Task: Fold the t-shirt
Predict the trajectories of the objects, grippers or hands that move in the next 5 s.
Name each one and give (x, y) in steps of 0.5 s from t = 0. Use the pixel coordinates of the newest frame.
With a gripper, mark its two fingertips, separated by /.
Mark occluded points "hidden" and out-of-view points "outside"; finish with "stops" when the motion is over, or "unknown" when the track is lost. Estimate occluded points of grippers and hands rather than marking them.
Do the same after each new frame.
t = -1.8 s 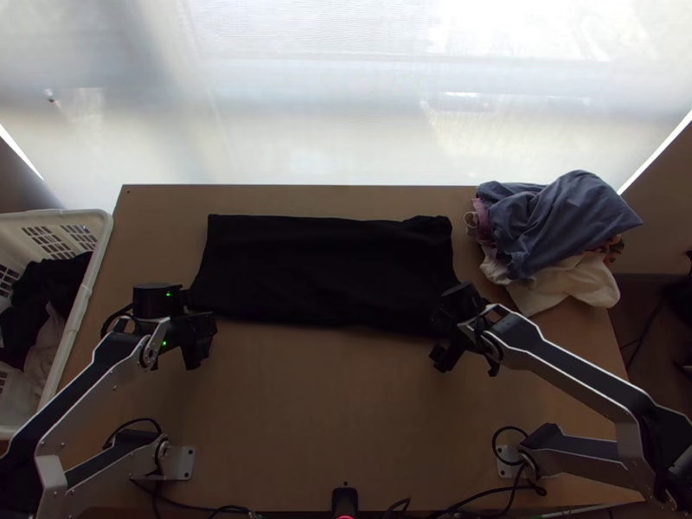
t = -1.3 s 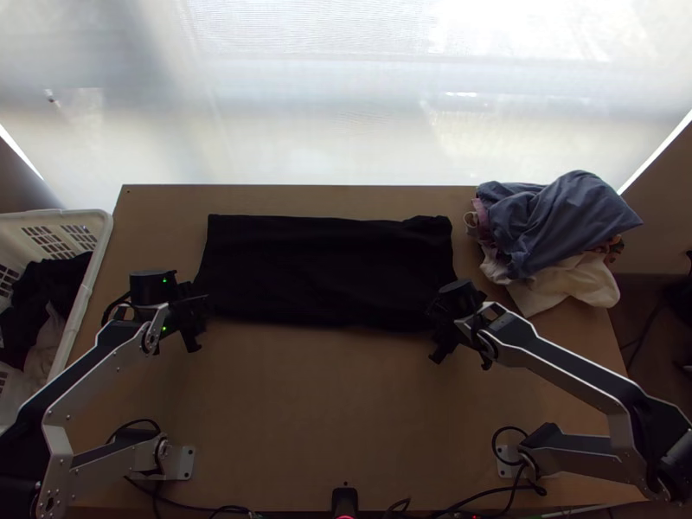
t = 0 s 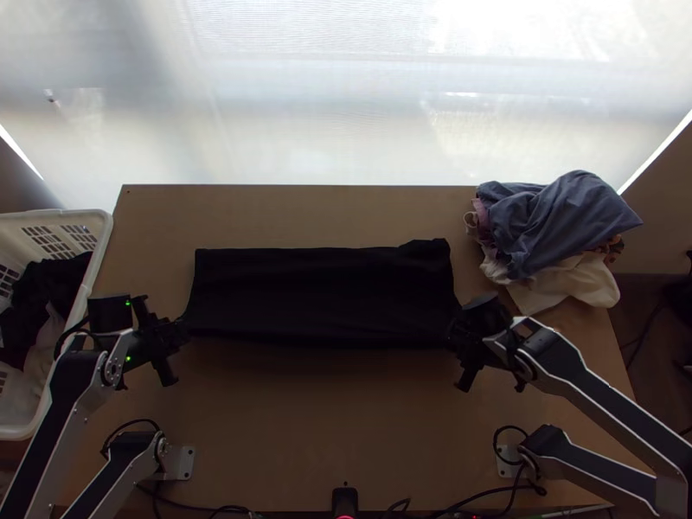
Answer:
black t-shirt: (322, 296) (322, 285) (323, 283) stops
robot's left gripper: (184, 331)/(184, 331) (198, 279)/(198, 279) (210, 262)/(210, 262) (205, 259)/(215, 278) (182, 233)/(205, 263) (179, 248)/(203, 277) (217, 270)/(230, 302) (225, 283)/(233, 316) (214, 283)/(221, 315) (207, 277)/(215, 308) (210, 281)/(216, 307)
robot's right gripper: (456, 345)/(456, 344) (437, 295)/(437, 294) (435, 280)/(436, 279) (433, 280)/(441, 268) (442, 273)/(466, 243) (431, 258)/(458, 231) (413, 253)/(414, 252) (410, 251)/(410, 251) (408, 248)/(408, 248) (410, 247)/(410, 247) (401, 259)/(401, 259)

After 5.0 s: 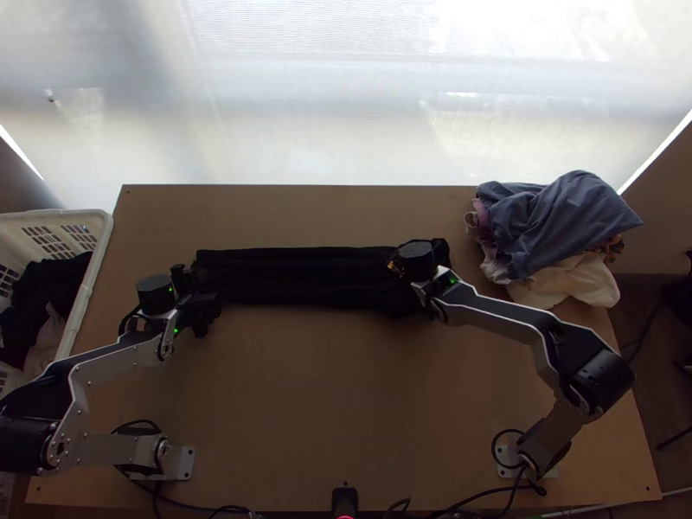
black t-shirt: (325, 278) (325, 278) (318, 279) (335, 278) (359, 279) (377, 280) (388, 282) (394, 285) stops
robot's left gripper: (210, 281)/(216, 307) (213, 290)/(214, 294) (201, 280)/(201, 281) (229, 273)/(229, 274) (297, 260)/(297, 261) (380, 255)/(380, 256) (440, 275)/(439, 276) (455, 274)/(435, 298) (437, 267)/(416, 294) (349, 223)/(351, 260) (268, 221)/(293, 253)
robot's right gripper: (401, 259)/(401, 259) (396, 266)/(396, 266) (388, 270)/(388, 270) (377, 271)/(377, 271) (424, 245)/(424, 245) (489, 239)/(489, 239) (527, 245)/(527, 245) (537, 247)/(537, 247) (537, 246)/(537, 246) (497, 249)/(499, 248) (399, 294)/(423, 266)

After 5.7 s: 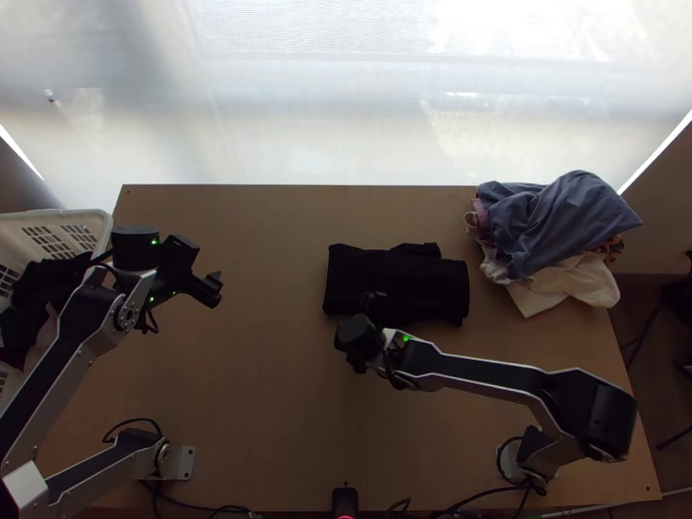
black t-shirt: (397, 285) (397, 285) (397, 284) (397, 281) (415, 263) (435, 219) (455, 174) (497, 173) (539, 188) (565, 205) (567, 211)
robot's left gripper: (187, 253)/(221, 276) (171, 263)/(206, 285) (168, 263)/(203, 285) (162, 264)/(197, 286) (153, 258)/(190, 280) (148, 254)/(187, 274) (147, 258)/(186, 277) (149, 264)/(188, 282) (157, 265)/(195, 284) (166, 263)/(202, 284) (170, 264)/(206, 285)
robot's right gripper: (347, 334)/(357, 298) (338, 323)/(343, 291) (344, 308)/(345, 279) (347, 284)/(347, 281) (358, 239)/(358, 237) (403, 171)/(404, 170) (456, 122)/(457, 120) (534, 128)/(536, 127) (602, 150)/(604, 150) (634, 182)/(636, 182) (620, 209)/(630, 206)

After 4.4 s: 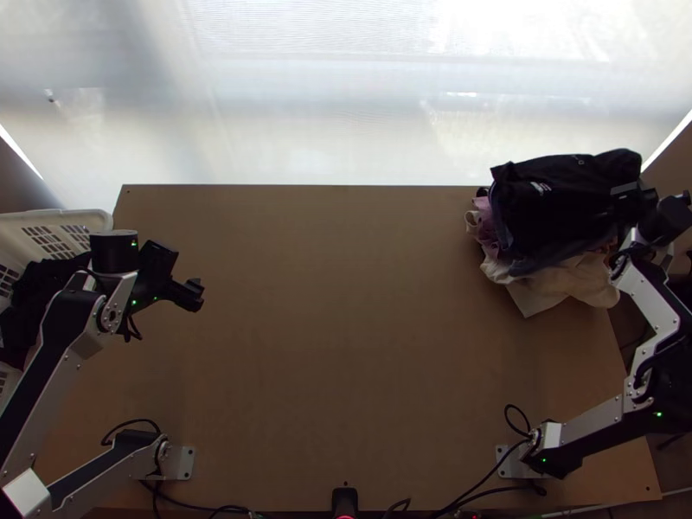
black t-shirt: (564, 203) (567, 210) (566, 211) (567, 210) (567, 210) (566, 210) (566, 210) (566, 210) (570, 213) (573, 216) (576, 219)
robot's left gripper: (165, 263)/(201, 284) (170, 264)/(206, 285) (170, 263)/(205, 285) (169, 264)/(204, 287) (168, 269)/(203, 292) (163, 281)/(199, 303) (159, 286)/(195, 308) (159, 291)/(194, 312) (157, 300)/(192, 321) stops
robot's right gripper: (631, 174)/(633, 173) (626, 207)/(630, 206) (596, 211)/(637, 196) (612, 215)/(661, 199) (643, 177)/(658, 175) (608, 153)/(608, 153) (584, 153)/(584, 153) (545, 178)/(545, 178) (527, 204)/(527, 204) (521, 215)/(527, 217) (503, 220)/(535, 224)

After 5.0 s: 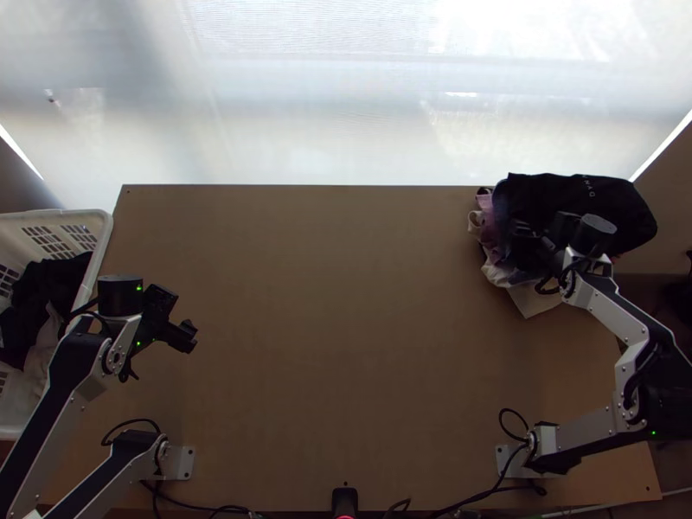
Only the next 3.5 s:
robot's left gripper: (154, 303)/(190, 324) (152, 295)/(188, 317) (144, 286)/(186, 305) (165, 303)/(207, 321) (184, 317)/(222, 336) stops
robot's right gripper: (503, 220)/(535, 224) (493, 210)/(531, 209) (531, 234)/(585, 229) (533, 295)/(587, 293) (518, 318)/(567, 312) (524, 324)/(572, 318) stops

